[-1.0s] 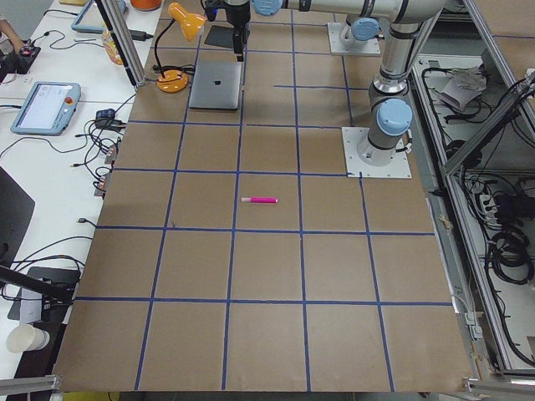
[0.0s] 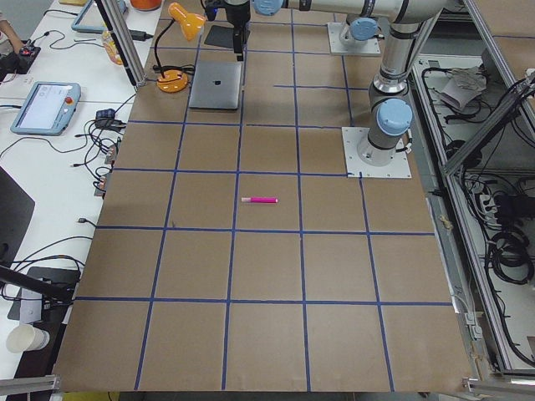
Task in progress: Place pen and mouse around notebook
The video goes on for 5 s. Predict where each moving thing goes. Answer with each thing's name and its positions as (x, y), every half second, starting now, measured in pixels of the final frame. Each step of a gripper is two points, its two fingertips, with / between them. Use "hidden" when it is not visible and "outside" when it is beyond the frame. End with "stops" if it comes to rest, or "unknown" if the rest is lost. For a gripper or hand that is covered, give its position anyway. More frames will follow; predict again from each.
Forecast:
pink pen: (259, 200) (259, 200) (259, 200) (259, 200) (259, 200) (259, 200) (259, 200) (258, 199) (257, 187) (256, 156) (256, 125)
right gripper: (240, 61)/(241, 53) (243, 79)/(243, 71) (245, 100)/(245, 91) (245, 147)/(245, 138) (247, 179)/(247, 169) (250, 191)/(251, 181) (254, 204)/(255, 192) (256, 209)/(257, 199) (257, 196)/(256, 187) (261, 163)/(256, 156) (263, 129)/(255, 124)

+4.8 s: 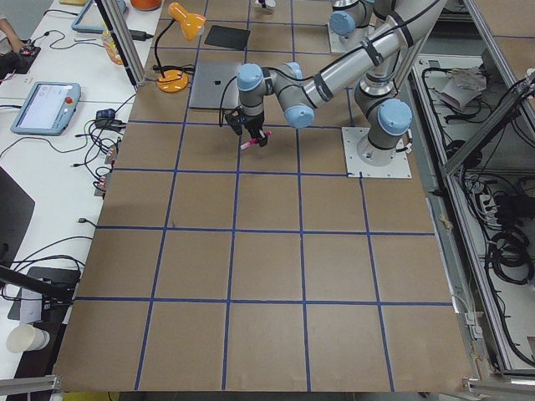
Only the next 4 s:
pink pen: (256, 140) (256, 107) (257, 87) (259, 86) stops
white computer mouse: (265, 3) hidden hidden hidden hidden (222, 34) stops
right gripper: (262, 145)/(256, 139) (264, 110)/(254, 105) (265, 86)/(253, 84) (267, 83)/(255, 82) (269, 81)/(257, 80) (267, 77)/(258, 75) (260, 70)/(256, 66) (253, 65)/(253, 58) (246, 66)/(247, 58)
left gripper: (263, 7)/(263, 1) outside outside outside outside (219, 37)/(220, 29) outside outside outside

